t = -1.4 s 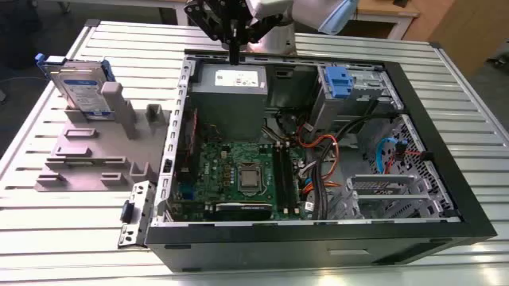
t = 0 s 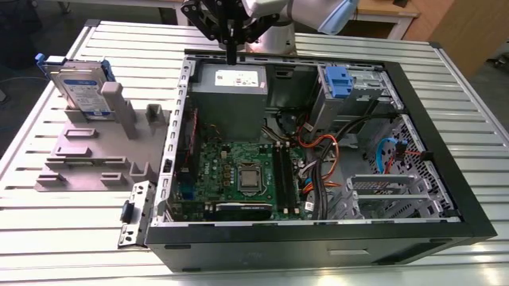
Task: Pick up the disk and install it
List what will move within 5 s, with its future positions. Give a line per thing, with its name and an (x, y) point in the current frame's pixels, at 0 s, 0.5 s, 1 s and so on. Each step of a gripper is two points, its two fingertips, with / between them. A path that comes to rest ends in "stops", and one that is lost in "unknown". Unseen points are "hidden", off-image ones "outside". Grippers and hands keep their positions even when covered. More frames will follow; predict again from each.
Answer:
black robot gripper: (230, 64)/(235, 64) (228, 64)/(233, 64) (226, 64)/(231, 64) (225, 64)/(229, 64) (222, 64)/(227, 64) (220, 64)/(225, 64) (219, 64)/(224, 64) (218, 64)/(223, 64) (217, 64)/(222, 64) (214, 64)/(219, 64) (211, 64)/(216, 64)

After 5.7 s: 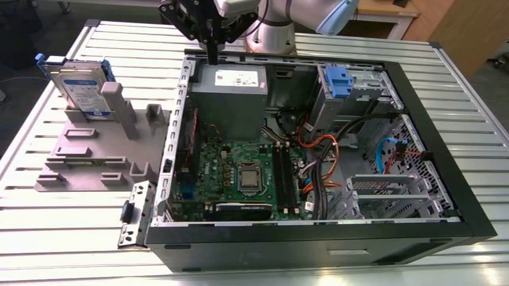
black robot gripper: (211, 64)/(216, 64) (208, 64)/(213, 64) (205, 64)/(210, 64) (203, 64)/(208, 64) (202, 64)/(206, 64) (200, 64)/(205, 64) (199, 64)/(204, 64) (197, 64)/(201, 64) (194, 64)/(199, 64) (192, 64)/(197, 64) (190, 64)/(194, 64)

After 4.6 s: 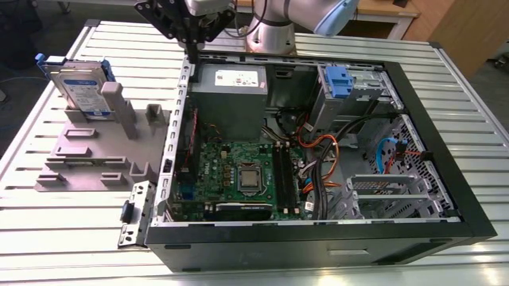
black robot gripper: (192, 64)/(196, 64) (189, 64)/(194, 64) (187, 64)/(191, 64) (184, 64)/(189, 64) (183, 64)/(188, 64) (181, 64)/(186, 64) (179, 64)/(185, 64) (178, 64)/(183, 64) (175, 63)/(181, 63) (172, 63)/(177, 63) (169, 62)/(174, 62)

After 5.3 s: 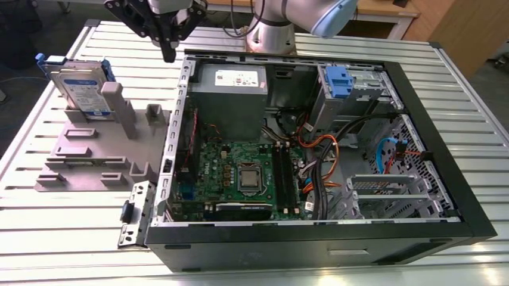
black robot gripper: (167, 62)/(173, 62) (165, 62)/(171, 62) (164, 62)/(170, 62) (163, 62)/(169, 62) (162, 63)/(167, 63) (160, 63)/(166, 63) (159, 63)/(165, 63) (159, 63)/(165, 63) (157, 63)/(162, 63) stops

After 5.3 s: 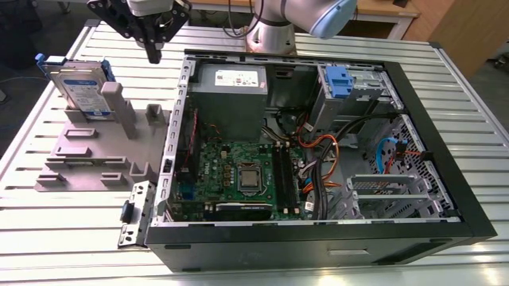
black robot gripper: (152, 63)/(157, 63) (152, 63)/(157, 63) (151, 63)/(157, 63) (148, 62)/(153, 62) (141, 60)/(145, 60) (135, 59)/(141, 59) (134, 59)/(140, 59) stops

